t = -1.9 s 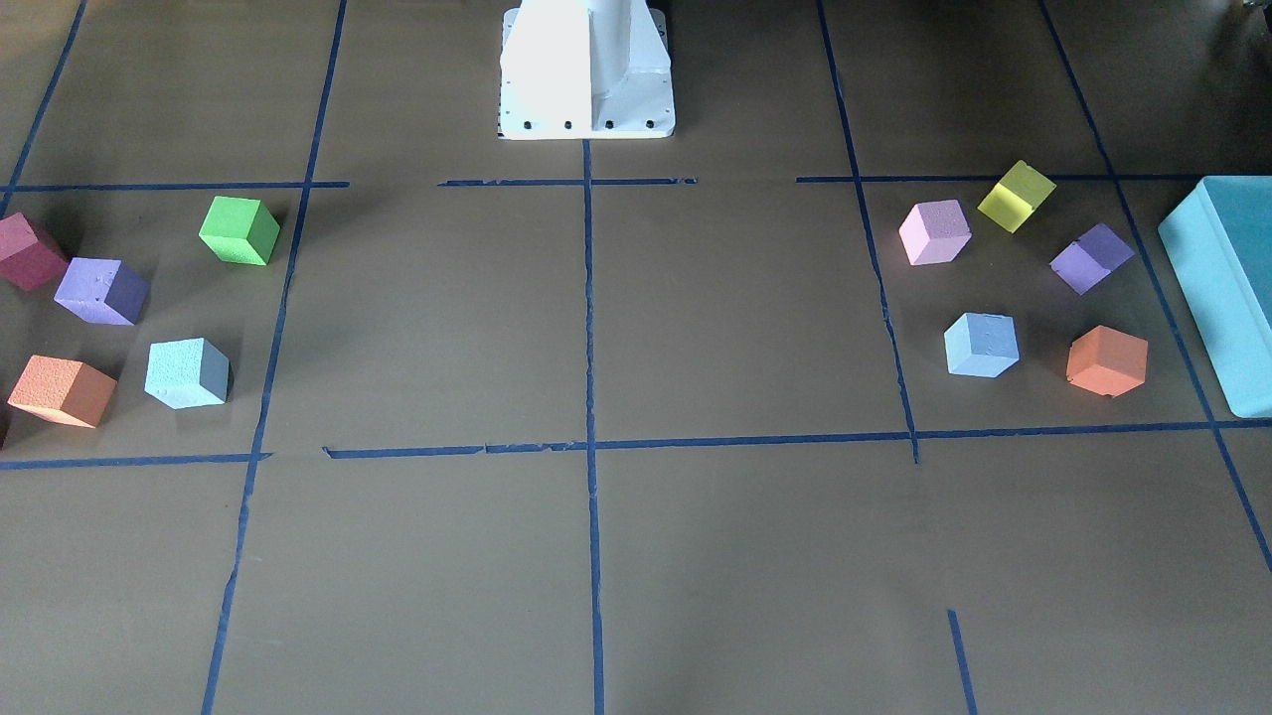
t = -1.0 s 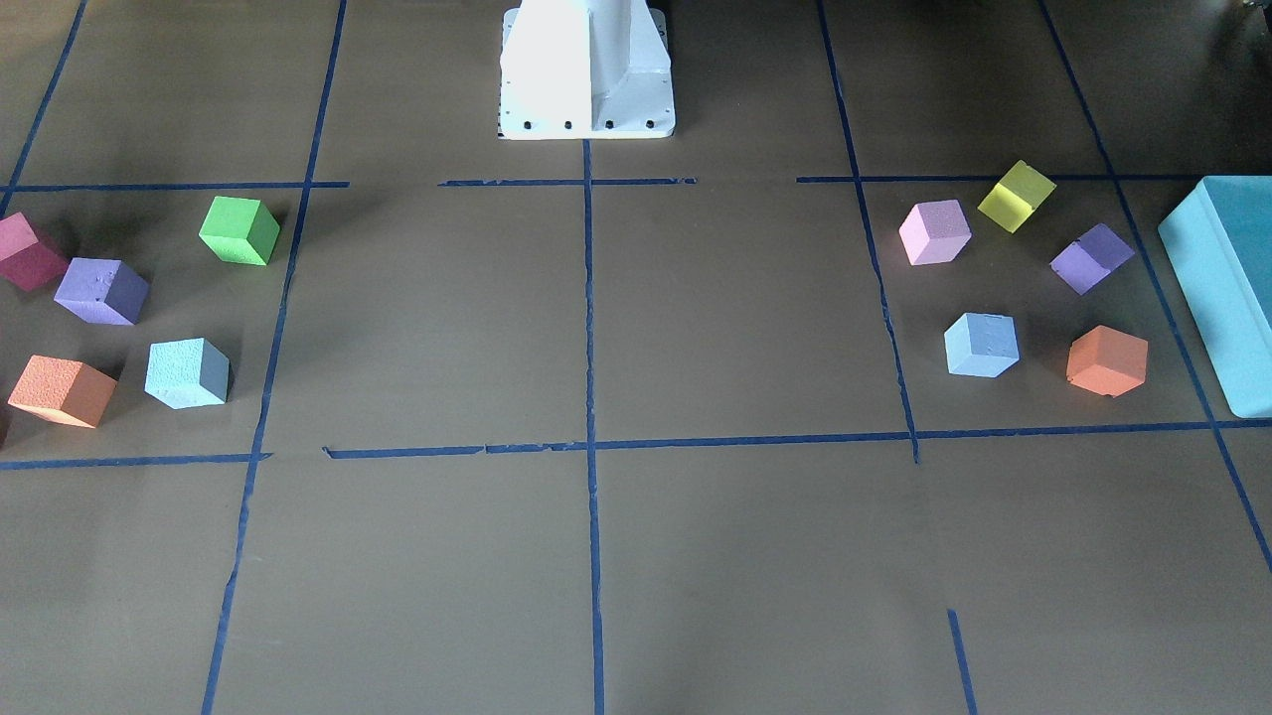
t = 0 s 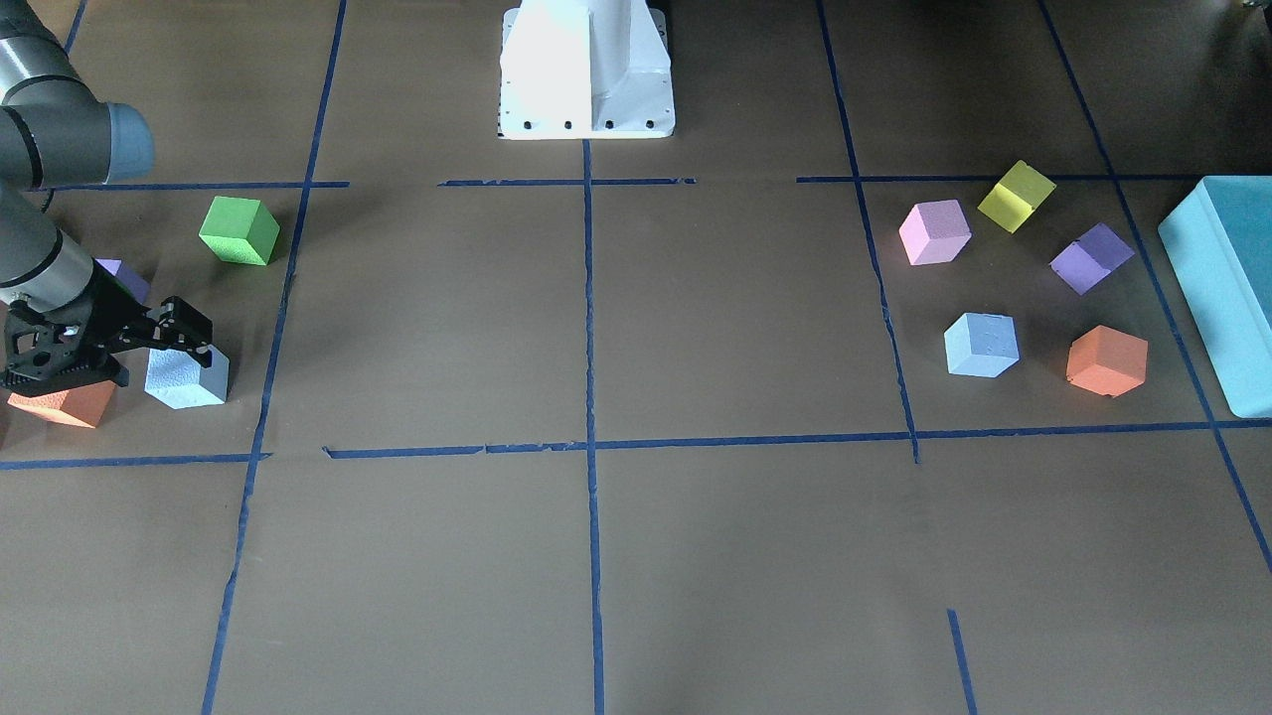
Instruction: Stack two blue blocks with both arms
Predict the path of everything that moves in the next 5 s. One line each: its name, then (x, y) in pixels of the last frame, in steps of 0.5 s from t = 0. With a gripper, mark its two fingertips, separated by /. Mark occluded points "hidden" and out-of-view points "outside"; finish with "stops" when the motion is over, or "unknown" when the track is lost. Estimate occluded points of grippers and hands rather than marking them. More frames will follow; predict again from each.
light blue block: (187, 373) (190, 376) (206, 379) (406, 377) (539, 373) (575, 367) (604, 362) hidden hidden (606, 365) (606, 365)
robot's left gripper: outside outside outside outside outside outside outside outside outside outside (1231, 297)/(1159, 282)
robot's right gripper: (199, 360)/(121, 376) (207, 367)/(134, 381) (234, 377)/(187, 387) (452, 383)/(405, 386) (624, 371)/(579, 367) (628, 367)/(585, 364) (633, 374)/(562, 371) (535, 402)/(449, 406) (178, 400)/(76, 426) outside outside

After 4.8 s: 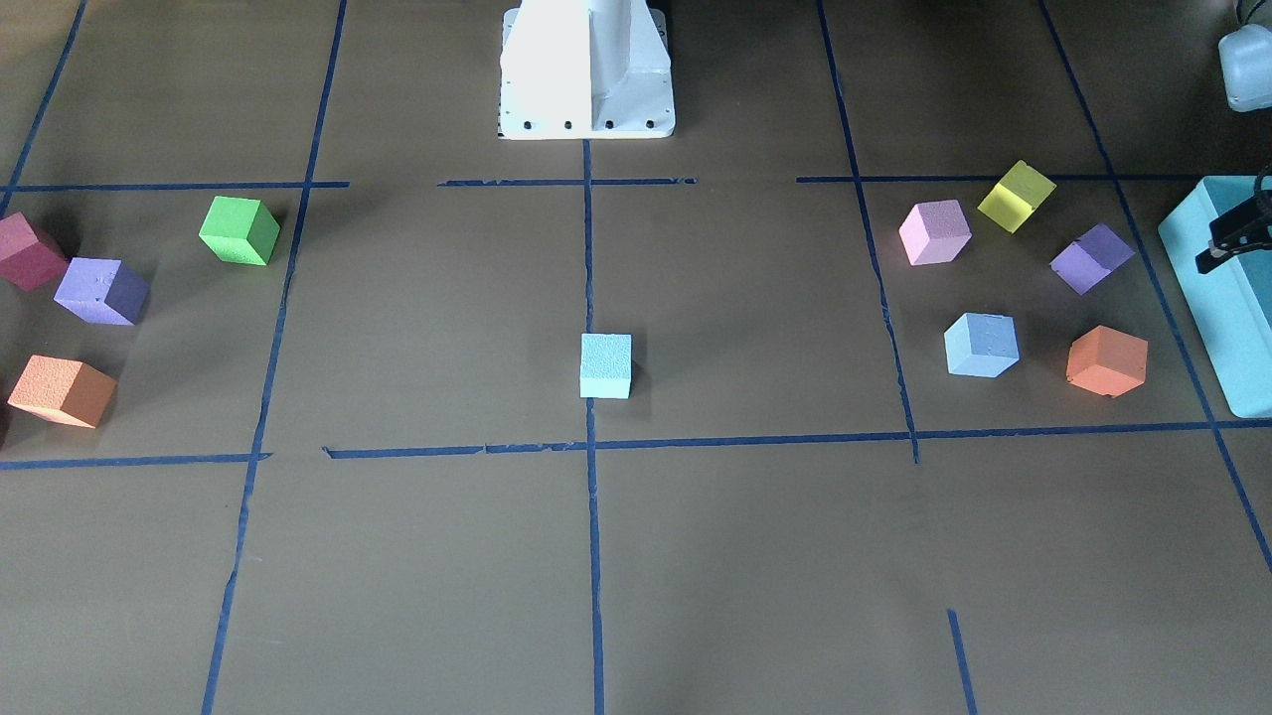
light blue block: (982, 344) (982, 344) (982, 344) (982, 344) (937, 347) (825, 355) (665, 339) (622, 334) (603, 332) stops
robot's left gripper: outside/(1200, 273) (1126, 319)/(1056, 310) (1034, 329)/(967, 321) (1006, 339)/(942, 332) (974, 351)/(931, 346) (839, 354)/(793, 351) (635, 330)/(587, 329) (610, 324)/(563, 323) (618, 331)/(571, 331) (642, 339)/(567, 338) (815, 348)/(734, 338)

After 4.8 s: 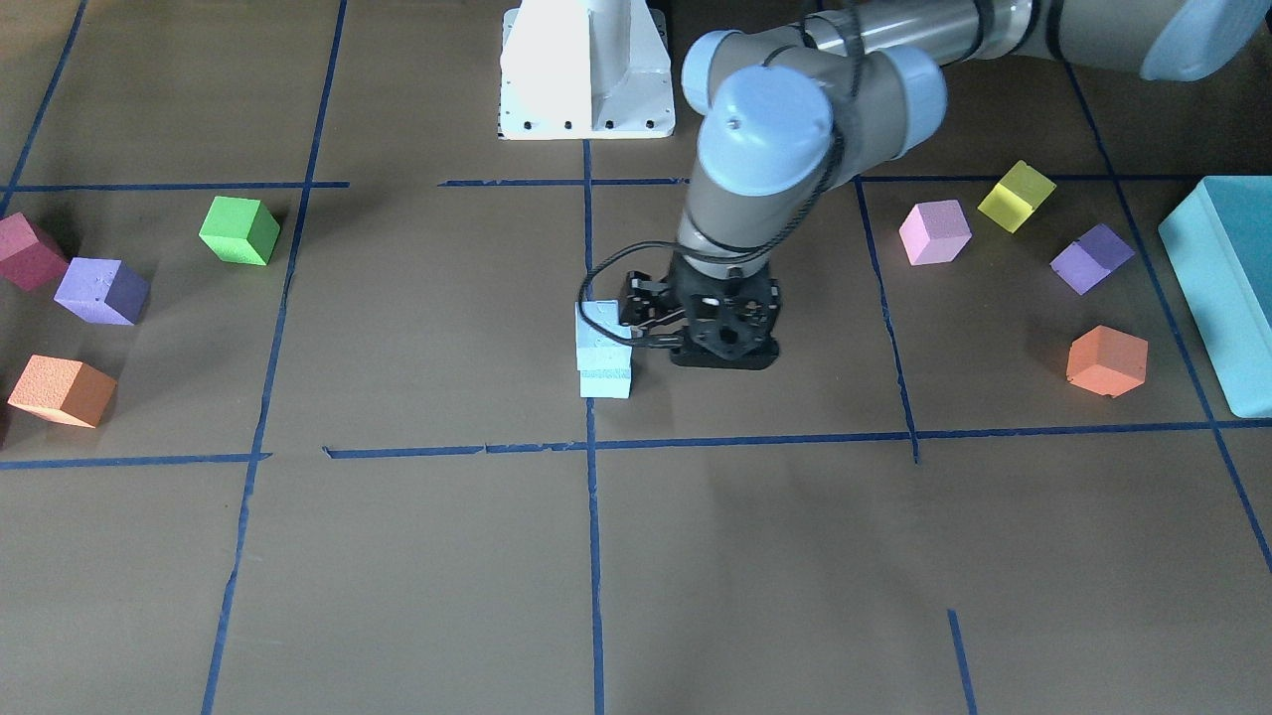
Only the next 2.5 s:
robot's left gripper: (722, 344)/(641, 338) (1064, 335)/(982, 315) outside/(1211, 245) outside/(1243, 221) stops

